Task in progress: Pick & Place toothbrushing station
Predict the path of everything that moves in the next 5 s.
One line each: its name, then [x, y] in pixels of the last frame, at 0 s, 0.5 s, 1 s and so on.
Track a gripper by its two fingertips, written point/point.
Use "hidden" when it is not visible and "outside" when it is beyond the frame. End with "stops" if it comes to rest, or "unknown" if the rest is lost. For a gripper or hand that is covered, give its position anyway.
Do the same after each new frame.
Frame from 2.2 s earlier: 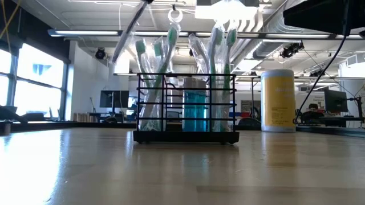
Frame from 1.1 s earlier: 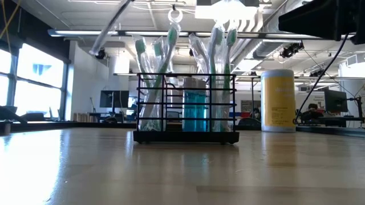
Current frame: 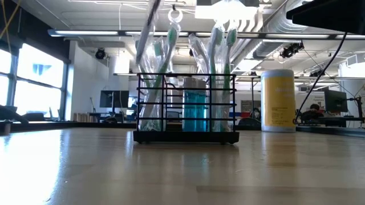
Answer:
purple toothbrush in clear wrapper: [153, 9] [152, 10] [154, 23] [150, 57] [148, 75] [151, 74] [153, 73] [154, 73] [155, 72] stops
robot's left gripper: outside outside outside [158, 22]/[158, 22] [155, 47]/[155, 46] [160, 46]/[161, 45] [160, 47]/[165, 41] [162, 40]/[168, 29] [162, 27]/[168, 13] outside outside
robot's right gripper: [292, 20]/[287, 18] [293, 17]/[287, 16] [293, 17]/[287, 16] [293, 17]/[287, 16] [285, 23]/[278, 22] [281, 25]/[275, 24] [282, 29]/[276, 26] [281, 29]/[276, 26] [284, 28]/[277, 25] [293, 6]/[285, 8] outside

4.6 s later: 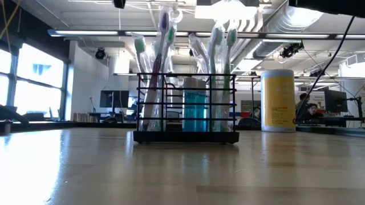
robot's left gripper: outside outside outside outside outside outside [96, 25]/[96, 25] [81, 37]/[81, 37] [70, 50]/[70, 50] [56, 47]/[56, 47] [57, 44]/[57, 44]
robot's right gripper: [296, 3]/[289, 5] outside outside outside outside [337, 4]/[337, 4] [322, 16]/[322, 16] [325, 11]/[325, 11] [312, 25]/[312, 25] [311, 28]/[311, 28] [311, 28]/[311, 28]

